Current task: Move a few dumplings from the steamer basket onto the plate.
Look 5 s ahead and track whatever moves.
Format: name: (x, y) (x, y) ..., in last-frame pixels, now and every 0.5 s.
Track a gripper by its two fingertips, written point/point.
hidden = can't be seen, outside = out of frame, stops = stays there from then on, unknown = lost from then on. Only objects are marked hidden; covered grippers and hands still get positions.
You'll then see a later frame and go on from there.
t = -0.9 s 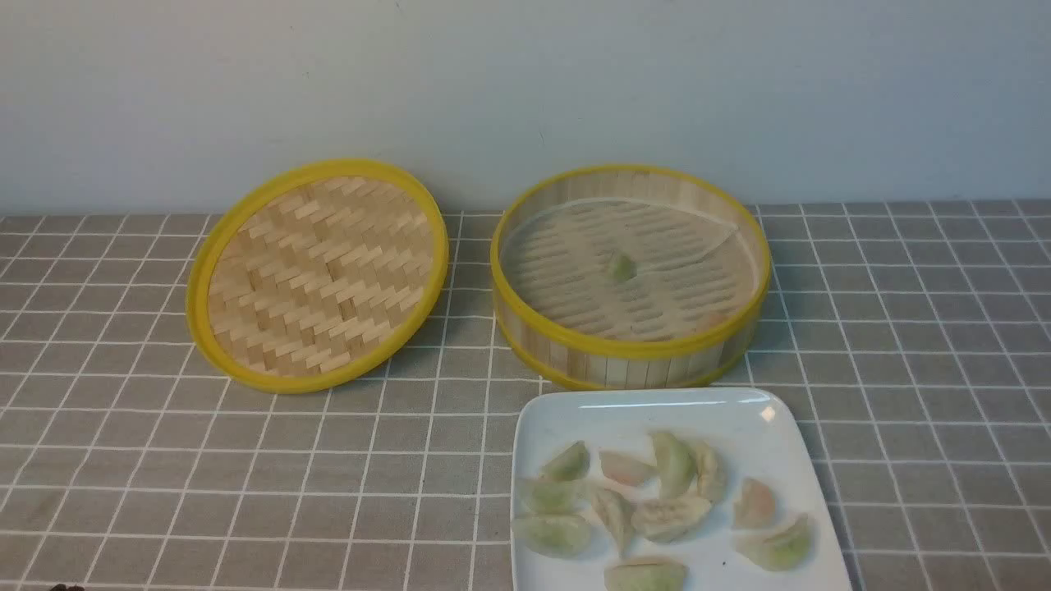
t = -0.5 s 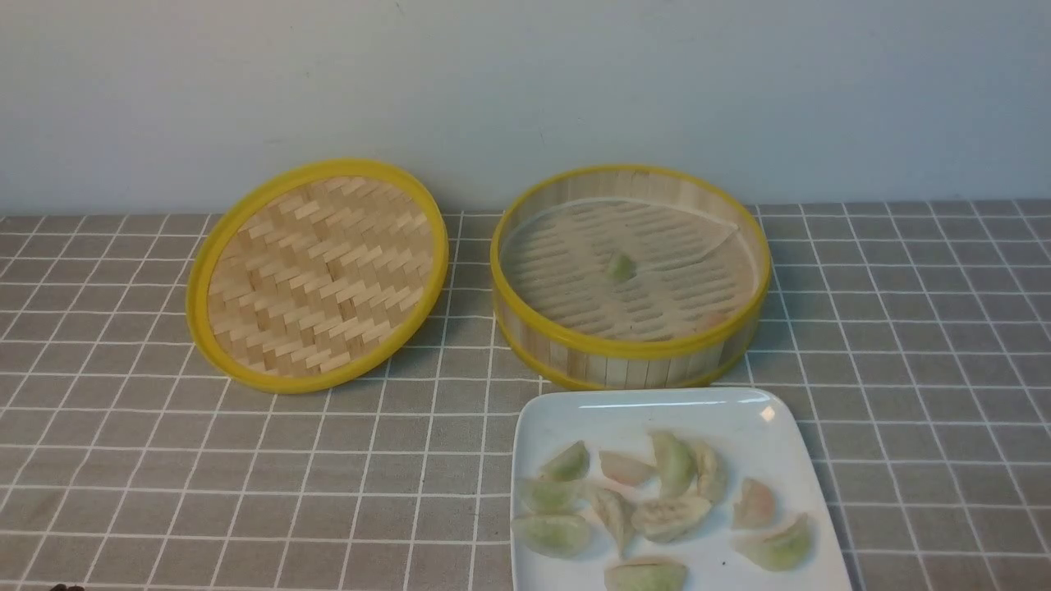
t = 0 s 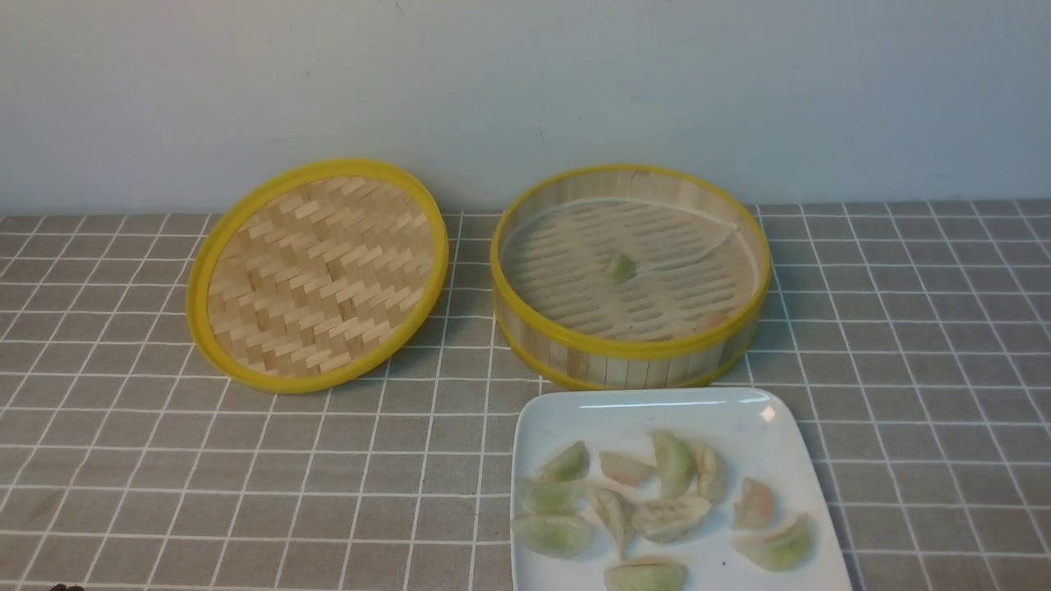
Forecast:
pale green dumpling: (621, 266) (621, 266) (621, 266) (621, 266) (621, 266) (621, 266) (621, 266) (621, 266) (724, 354) (754, 412) (737, 448)
robot's right gripper: outside outside outside (983, 213)/(984, 213) (708, 164)/(709, 164) (629, 216)/(656, 214) (606, 262)/(658, 257) (612, 257)/(626, 255) (683, 254)/(701, 252) (760, 424)/(779, 419) (730, 413)/(771, 404)

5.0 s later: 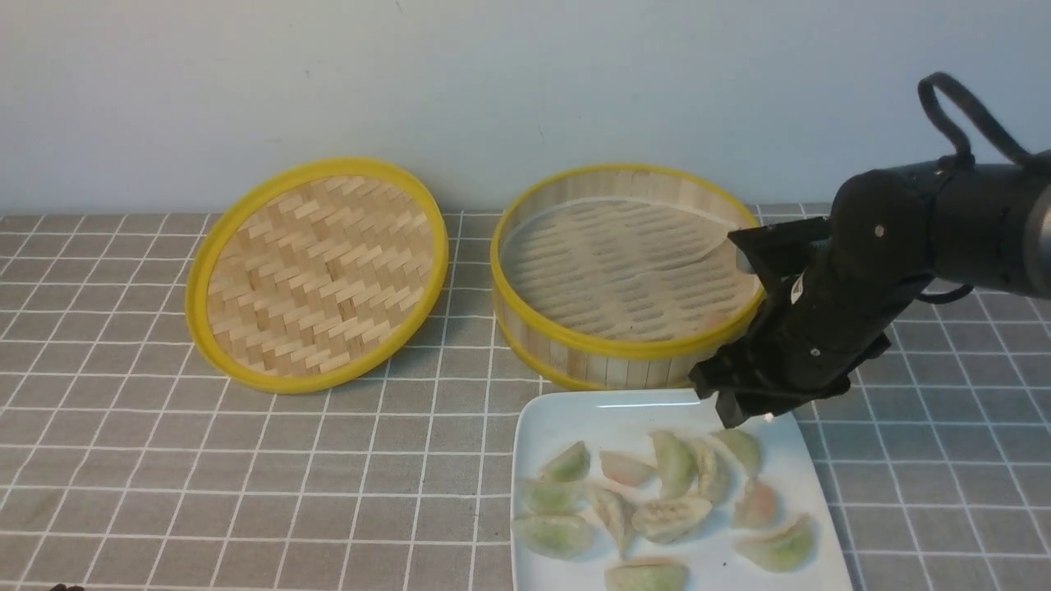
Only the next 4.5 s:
robot's right gripper: (731, 413)/(768, 405) (842, 275)/(845, 275) outside outside outside outside outside stops

